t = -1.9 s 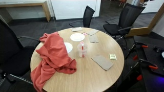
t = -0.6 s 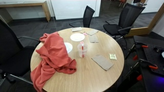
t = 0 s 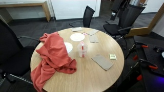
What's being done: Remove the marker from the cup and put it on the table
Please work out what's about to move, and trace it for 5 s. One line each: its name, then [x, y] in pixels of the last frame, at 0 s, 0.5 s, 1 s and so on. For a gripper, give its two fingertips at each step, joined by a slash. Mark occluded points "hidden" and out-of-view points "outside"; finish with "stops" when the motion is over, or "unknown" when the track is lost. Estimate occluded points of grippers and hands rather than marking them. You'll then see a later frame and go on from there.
gripper: [118, 17]/[112, 19] [109, 26]/[100, 28] [105, 27]/[95, 28] [105, 27]/[94, 28] [99, 31]/[87, 31] [94, 35]/[83, 35] [91, 37]/[83, 37] [91, 39]/[84, 39] [89, 42]/[83, 43] [86, 44]/[80, 45] [84, 45]/[80, 46]

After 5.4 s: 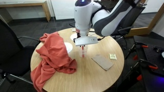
red marker: [83, 51] [83, 51] [84, 50] [83, 47] [82, 43] [82, 39] [88, 34] [94, 31] [96, 34] [98, 38] [99, 41]
gripper: [84, 45]/[80, 46] [85, 45]/[82, 46] [85, 45]/[83, 45] [83, 45]/[81, 45] [81, 41]/[79, 41] [83, 32]/[81, 32] [91, 24]/[88, 24] [97, 25]/[95, 24] [100, 28]/[98, 28] [102, 32]/[100, 31] [101, 36]/[99, 36]

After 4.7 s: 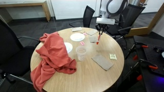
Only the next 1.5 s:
red marker: [99, 39] [99, 42] [100, 43] [99, 43]
gripper: [101, 34]/[100, 34] [102, 37]/[100, 37] [103, 36]/[98, 36] [101, 34]/[93, 33]

